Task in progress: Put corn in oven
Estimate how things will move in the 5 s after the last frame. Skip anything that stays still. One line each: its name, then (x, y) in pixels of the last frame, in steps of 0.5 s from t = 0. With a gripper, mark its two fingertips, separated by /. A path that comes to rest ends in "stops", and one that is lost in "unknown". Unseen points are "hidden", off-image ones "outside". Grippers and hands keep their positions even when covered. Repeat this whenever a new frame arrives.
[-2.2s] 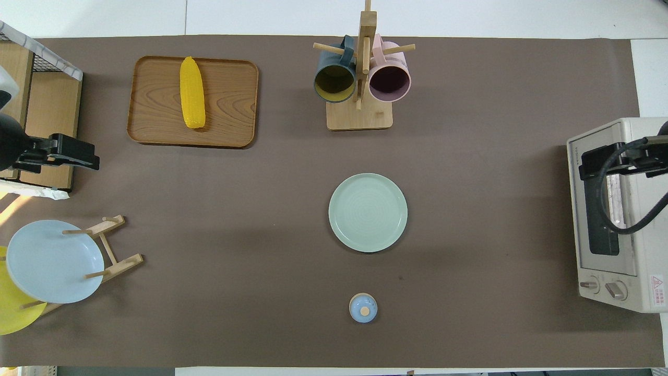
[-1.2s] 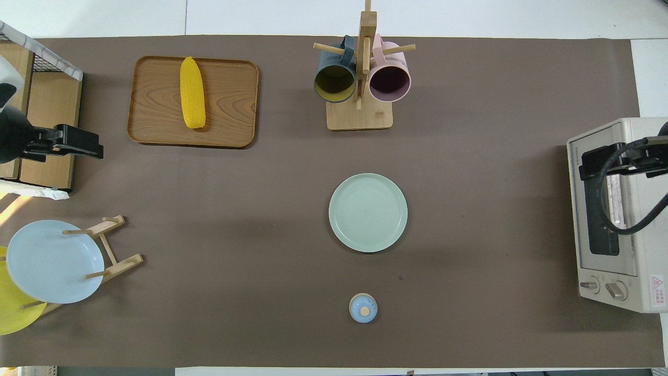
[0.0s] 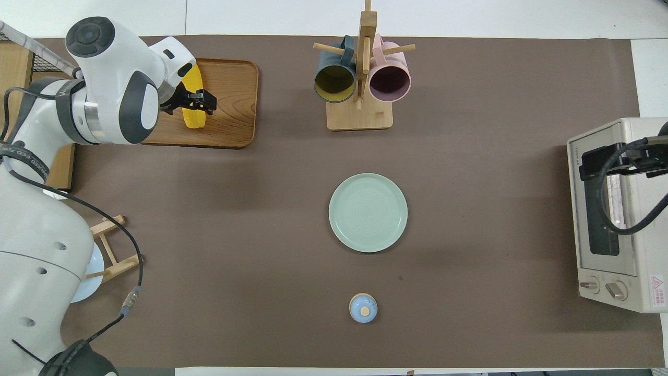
yellow corn cob: (192, 93) (192, 93) (194, 93) (194, 89) (211, 101) (268, 151) (322, 189) (359, 207) (366, 210) stops
toaster oven door with glass window: (601, 198) (601, 198) (601, 198) (601, 198) (601, 198) (601, 198) (601, 198) (598, 199) (586, 200) (569, 201) (556, 202)
robot's left gripper: (207, 104)/(171, 104) (210, 100)/(174, 98) (210, 102)/(178, 100) (206, 95)/(185, 95) (220, 102)/(196, 107) (297, 167)/(272, 174) (352, 203)/(329, 208) (373, 210)/(351, 215) (378, 214)/(356, 218) (383, 212)/(347, 219) (318, 166)/(279, 175)
robot's right gripper: (646, 169)/(584, 172) (646, 169)/(584, 172) (625, 171)/(587, 175) (622, 181)/(622, 181) (624, 184)/(623, 184) (619, 191)/(619, 191) (616, 194)/(615, 194) (613, 194)/(612, 194) (582, 194)/(581, 194) (553, 196)/(552, 196) (524, 196)/(524, 196)

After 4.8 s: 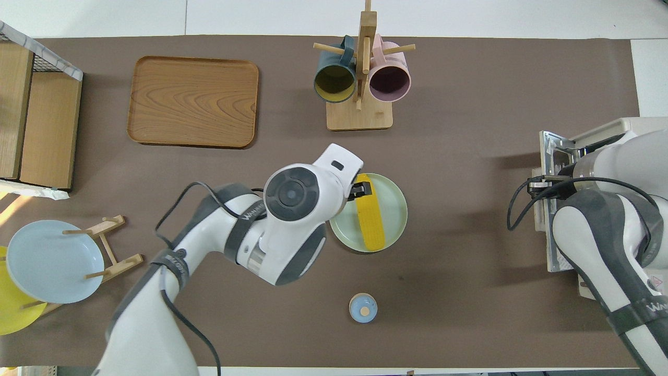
yellow corn cob: (368, 213) (368, 213) (368, 213) (368, 213) (368, 213) (368, 213) hidden (368, 213) (368, 213) (375, 226) (415, 201)
light green plate: (367, 212) (367, 212) (367, 212) (367, 212) (367, 212) (367, 212) (367, 212) (367, 212) (367, 212) (375, 226) (411, 200)
toaster oven door with glass window: (561, 202) (549, 204) (544, 205) stops
robot's left gripper: (360, 192)/(322, 200) (240, 134)/(199, 145) (159, 134)/(112, 139) (118, 158)/(65, 159) (108, 160)/(54, 161) (114, 161)/(59, 161) (108, 160)/(53, 161) stops
robot's right gripper: (536, 195)/(536, 195) (513, 197)/(513, 197) (506, 198)/(505, 198) (499, 200)/(499, 200) (468, 200)/(467, 200) (422, 191)/(408, 189) (360, 214)/(329, 211) (346, 221)/(323, 221) (341, 231)/(324, 231) (341, 228)/(338, 228) (379, 202)/(378, 202)

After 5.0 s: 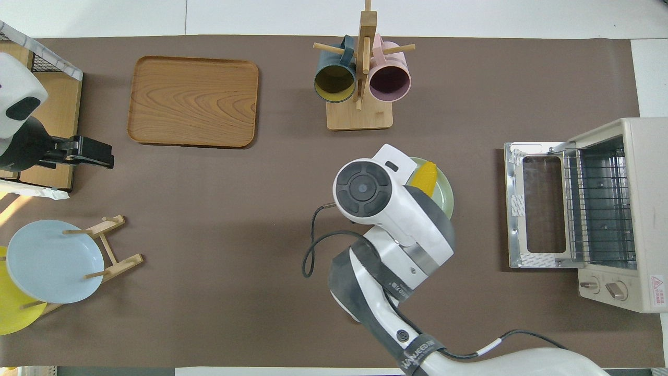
yellow corn cob: (416, 201) (481, 195) hidden hidden hidden hidden hidden (611, 197) stops
light green plate: (412, 200) (480, 196) hidden hidden (607, 203) (610, 206) hidden (611, 207) stops
robot's right gripper: (381, 201)/(380, 202) (456, 197)/(455, 197) (545, 192)/(544, 192) (565, 200)/(564, 200) (566, 206)/(565, 206) (569, 204)/(560, 204) (549, 182)/(543, 182) (490, 185)/(490, 185) (489, 193)/(488, 193) (498, 198)/(498, 198) (508, 198)/(507, 198)

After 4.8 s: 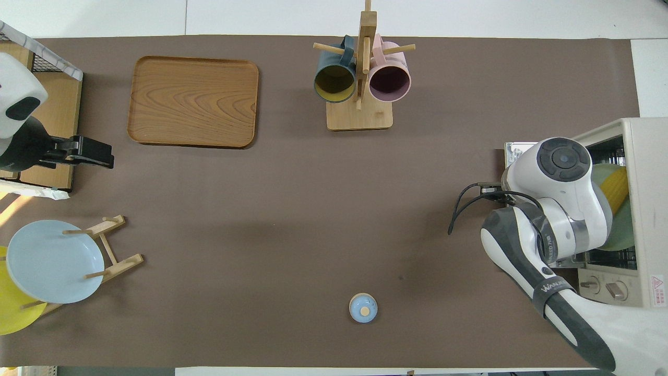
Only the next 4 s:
toaster oven door with glass window: (542, 205) (560, 202) (578, 200) (591, 199) (601, 198) stops
robot's right gripper: (502, 199)/(501, 199) (534, 194)/(534, 194) (578, 191)/(578, 191) (599, 191)/(598, 191) (615, 198)/(615, 198) (620, 195)/(617, 195) (624, 186)/(593, 190) (627, 168)/(569, 178) (633, 168)/(576, 177)

